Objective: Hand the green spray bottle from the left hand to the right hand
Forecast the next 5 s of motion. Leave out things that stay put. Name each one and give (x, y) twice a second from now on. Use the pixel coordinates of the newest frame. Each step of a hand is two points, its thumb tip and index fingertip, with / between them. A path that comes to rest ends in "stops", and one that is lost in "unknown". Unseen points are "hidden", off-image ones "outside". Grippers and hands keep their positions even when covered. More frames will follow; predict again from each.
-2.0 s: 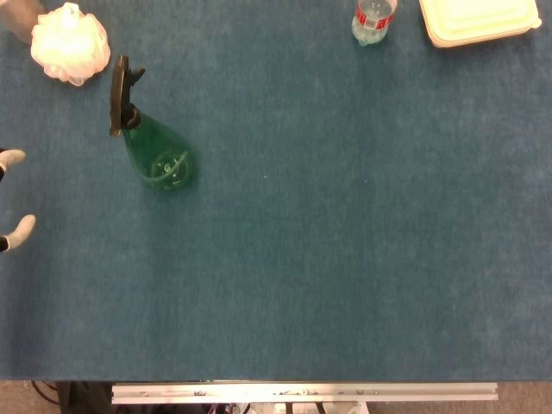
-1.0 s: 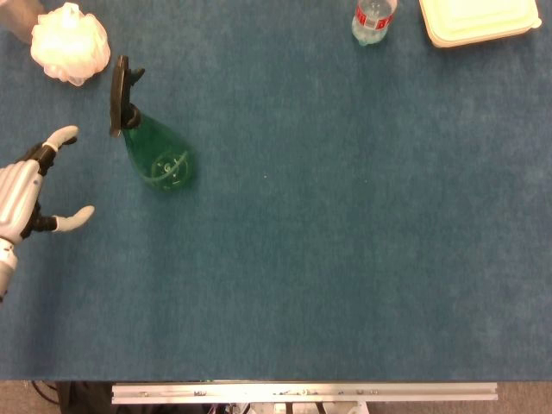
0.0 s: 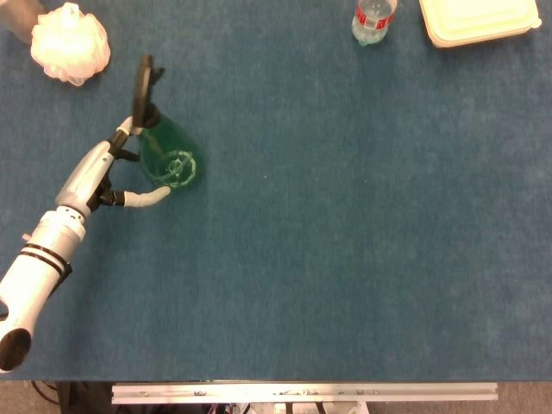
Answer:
green spray bottle: (162, 139) (161, 138) (169, 141) (177, 138) (182, 136) (181, 138) (178, 143) (176, 137) (188, 128) (196, 124) (202, 122)
left robot hand: (167, 190)/(142, 118) (173, 183)/(145, 116) (183, 185)/(159, 113) (191, 184)/(170, 110) (196, 182)/(177, 115) (193, 187)/(179, 119) (185, 191)/(172, 121) (180, 184)/(164, 120) (196, 177)/(176, 113) (204, 173)/(182, 110) (210, 172)/(189, 111)
right robot hand: outside outside outside outside outside outside outside (478, 160)/(474, 110) (410, 150)/(407, 97) (354, 148)/(370, 58) (302, 139)/(322, 42)

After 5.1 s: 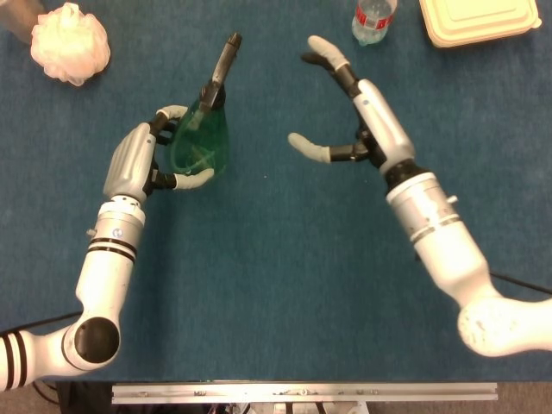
green spray bottle: (203, 122) (218, 128) (246, 132) (255, 123) (255, 120) (256, 117) (257, 116) (259, 115) (261, 113) (264, 111) (269, 106)
left robot hand: (211, 173)/(190, 111) (226, 178)/(204, 117) (252, 182)/(232, 121) (260, 174)/(240, 115) (261, 172)/(240, 113) (262, 171)/(240, 113) (265, 172)/(242, 113) (267, 171)/(243, 112) (267, 170)/(240, 104) (267, 168)/(234, 92) (265, 166)/(229, 88)
right robot hand: (292, 137)/(311, 40) (289, 134)/(310, 39) (289, 129)/(313, 33) (270, 124)/(300, 31) (263, 111)/(293, 22) (262, 99)/(283, 20) (259, 92)/(274, 21) (258, 88)/(272, 19) (262, 84)/(276, 16) (268, 79)/(281, 13) (277, 72)/(290, 6)

